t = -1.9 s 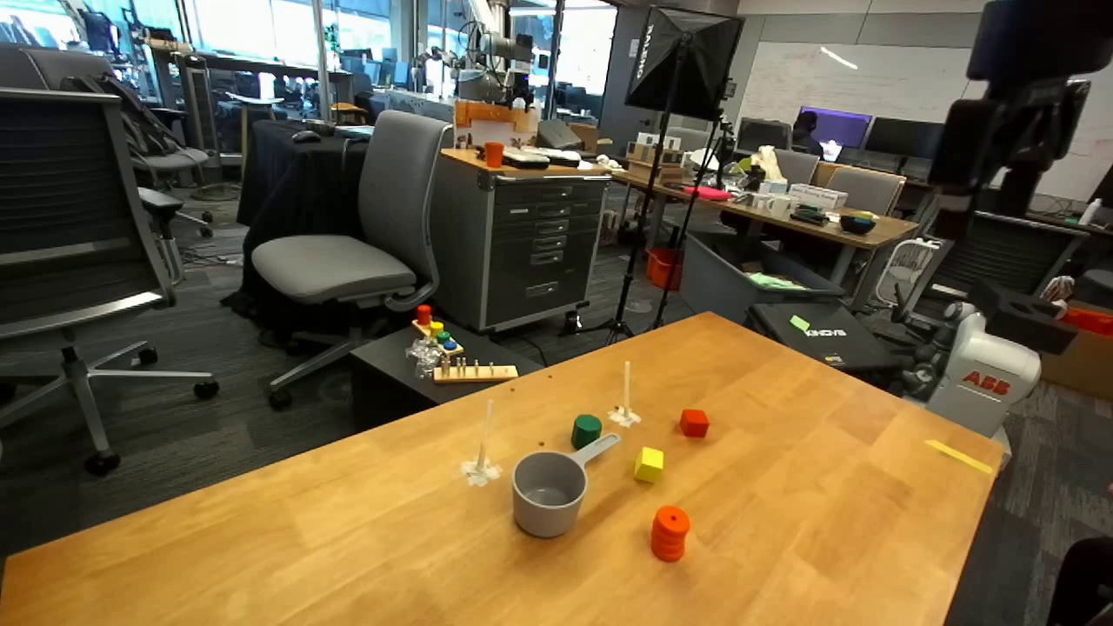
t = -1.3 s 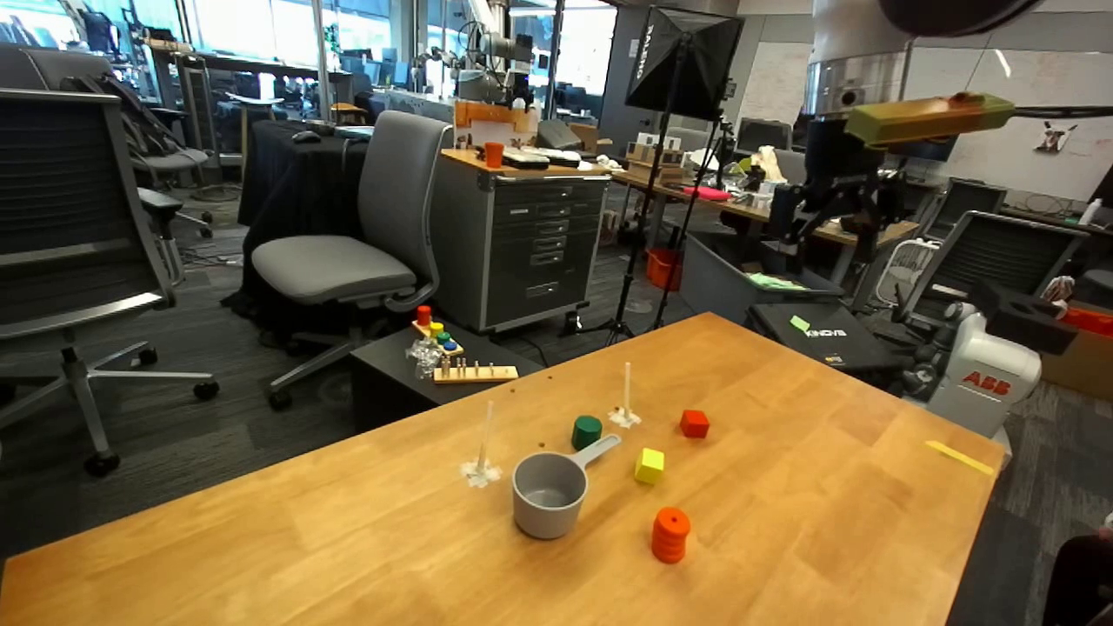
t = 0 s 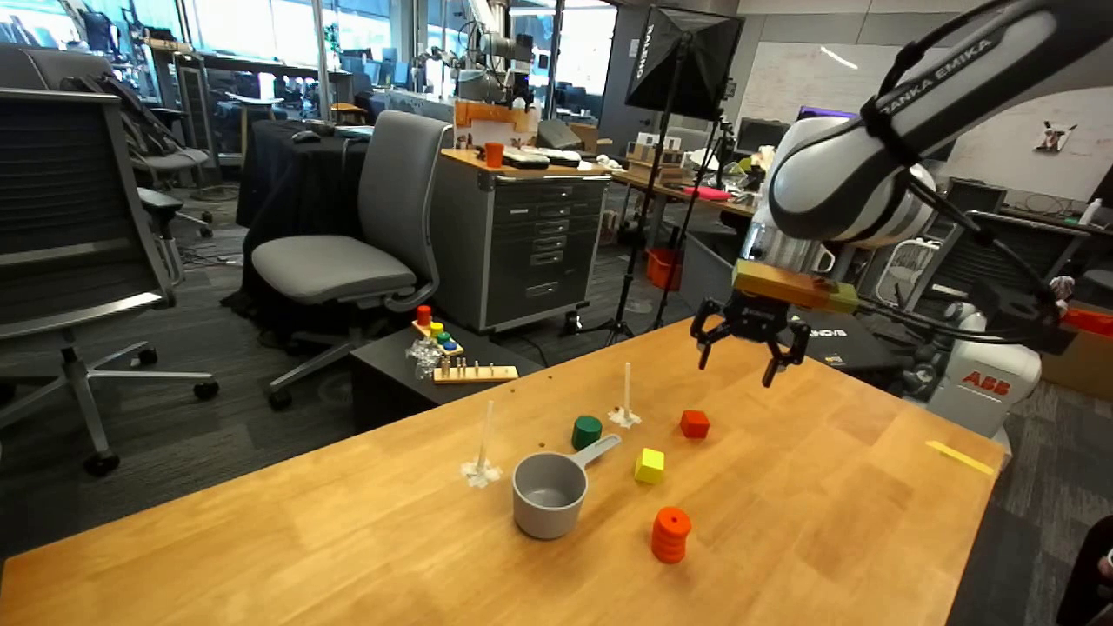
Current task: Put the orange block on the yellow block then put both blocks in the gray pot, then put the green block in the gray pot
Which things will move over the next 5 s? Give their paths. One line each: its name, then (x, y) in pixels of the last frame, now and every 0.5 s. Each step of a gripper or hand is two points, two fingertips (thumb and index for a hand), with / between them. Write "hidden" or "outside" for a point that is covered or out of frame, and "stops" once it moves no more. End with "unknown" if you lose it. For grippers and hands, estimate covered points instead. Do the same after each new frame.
orange block: (694, 424) (694, 424) (694, 424) (694, 424) (694, 424) (682, 418) (668, 412) (655, 405) (645, 407) (640, 413) (642, 423)
gripper: (764, 384)/(705, 369) (766, 406)/(705, 397) (749, 387)/(690, 384) (731, 404)/(673, 403) (730, 418)/(677, 417) (715, 417)/(693, 416) (721, 399)/(699, 397) (668, 399)/(645, 396) (654, 396)/(630, 393) (656, 406)/(632, 403) (658, 415)/(633, 412)

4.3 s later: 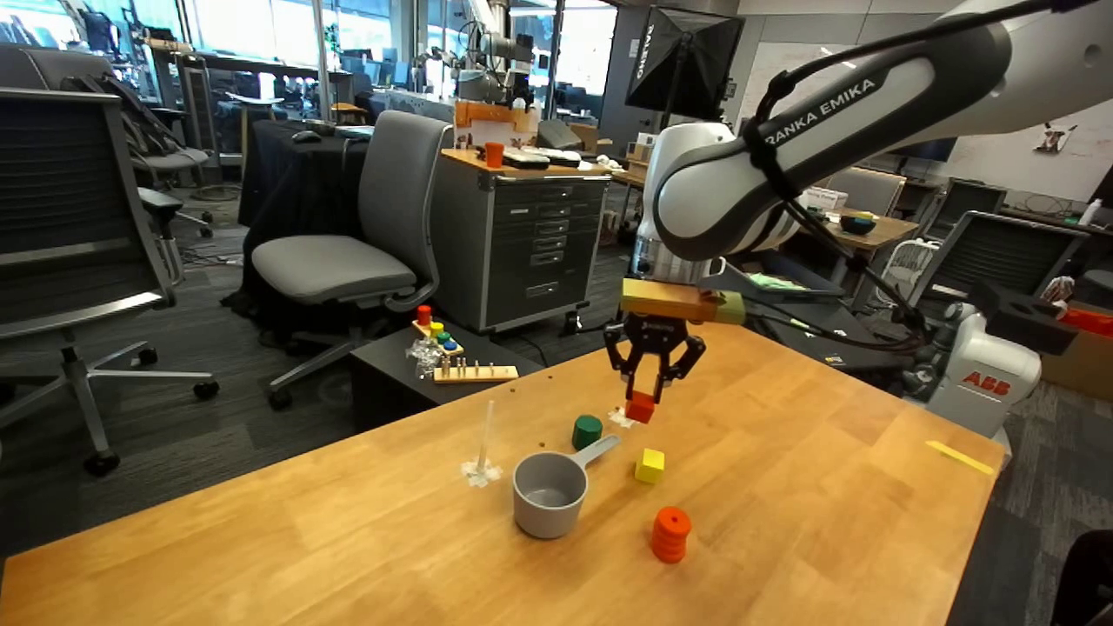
orange block: (640, 409) (640, 418) (645, 428) (647, 435) (650, 441) (653, 447) stops
gripper: (656, 400)/(632, 397) (656, 411)/(632, 408) (661, 420)/(636, 417) (662, 428)/(637, 425) (661, 433)/(636, 429) (670, 439)/(644, 435) (684, 445)/(643, 438) (701, 442)/(635, 432) (705, 445)/(640, 435) stops

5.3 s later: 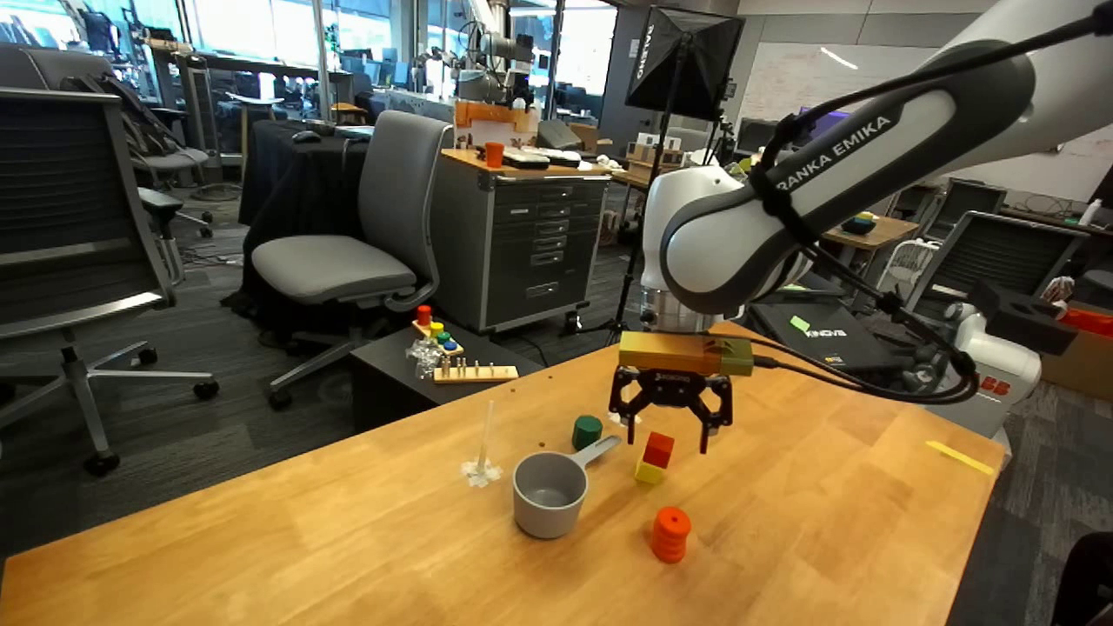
orange block: (657, 450) (657, 450) (657, 450) (657, 450) (659, 450) (662, 449) (663, 444) (660, 436) (651, 418) (630, 419) (608, 439)
yellow block: (649, 466) (649, 466) (649, 466) (649, 466) (651, 467) (657, 467) (660, 463) (657, 454) (647, 436) (626, 438) (603, 460)
gripper: (701, 450)/(635, 442) (700, 451)/(633, 444) (703, 448)/(637, 441) (705, 450)/(639, 443) (708, 468)/(642, 463) (691, 478)/(643, 475) (672, 473)/(648, 472) (671, 470)/(647, 469) (660, 445)/(635, 442) (635, 442)/(609, 438) (615, 477)/(587, 474)

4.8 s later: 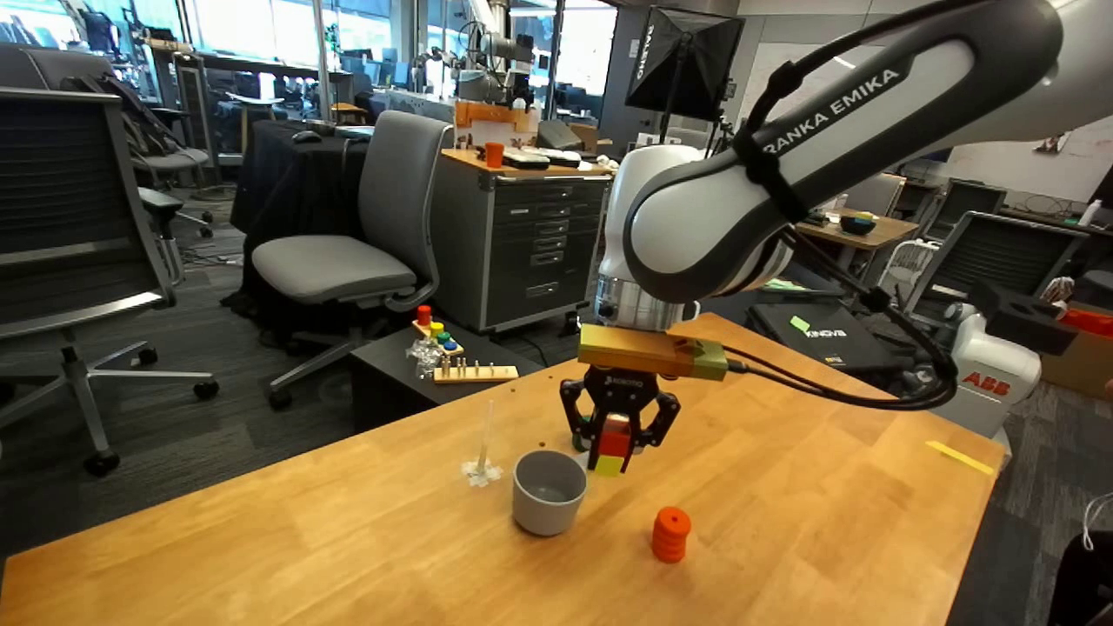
orange block: (616, 436) (597, 443) (579, 441) (563, 447) (553, 481) stops
yellow block: (610, 457) (592, 464) (573, 463) (556, 469) (527, 491) stops
human hand: outside outside (1097, 357)/(1105, 383) (1080, 361)/(1099, 398) (1082, 372)/(1090, 400) (1057, 374)/(1064, 395) (1106, 376)/(1094, 393) outside outside outside outside
gripper: (622, 469)/(595, 466) (604, 476)/(576, 472) (586, 473)/(557, 469) (580, 466)/(544, 461) (611, 463)/(539, 453) (653, 419)/(589, 410) (681, 400)/(617, 398) (664, 401)/(603, 392) (625, 425)/(570, 402) (603, 437)/(551, 408) (605, 442)/(555, 411)

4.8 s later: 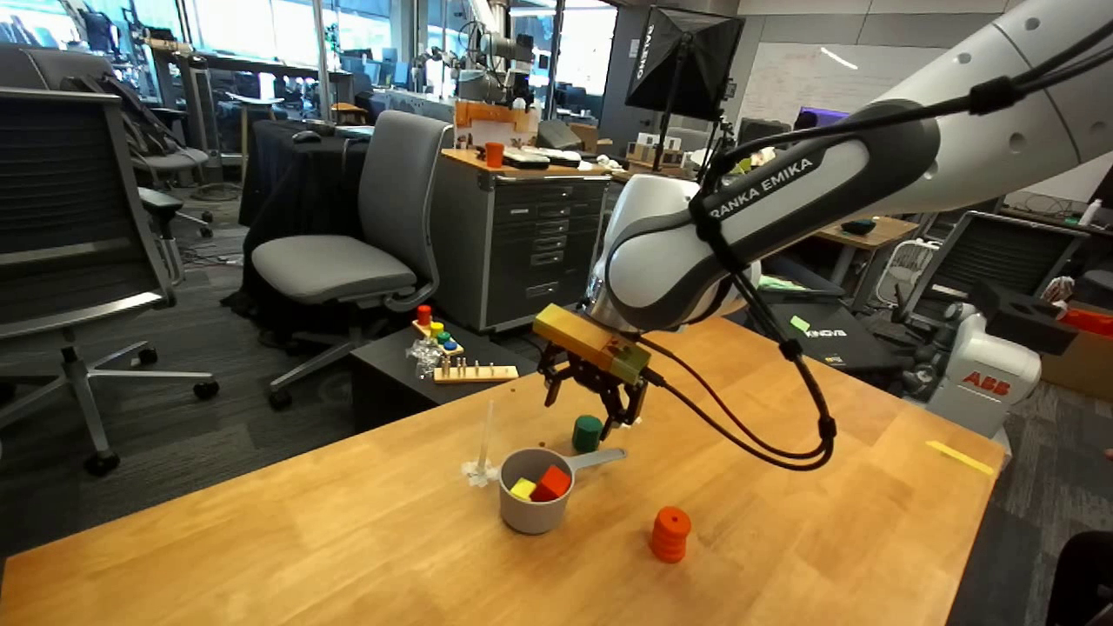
orange block: (551, 485) (551, 485) (551, 485) (551, 485) (551, 485) (551, 485) (551, 485) (553, 484) (556, 485) (541, 476) (522, 466)
green cylindrical block: (586, 433) (586, 433) (572, 424) (558, 414) (533, 406) (510, 400) (503, 415) (501, 429) (507, 433) (517, 422) (527, 410)
gripper: (603, 437)/(552, 407) (605, 451)/(561, 423) (594, 450)/(572, 436) (571, 435)/(550, 420) (531, 423)/(509, 406) (519, 421)/(496, 403) (512, 436)/(490, 418) (509, 452)/(487, 432) (514, 455)/(491, 435) (529, 443)/(509, 423) (535, 431)/(516, 411)

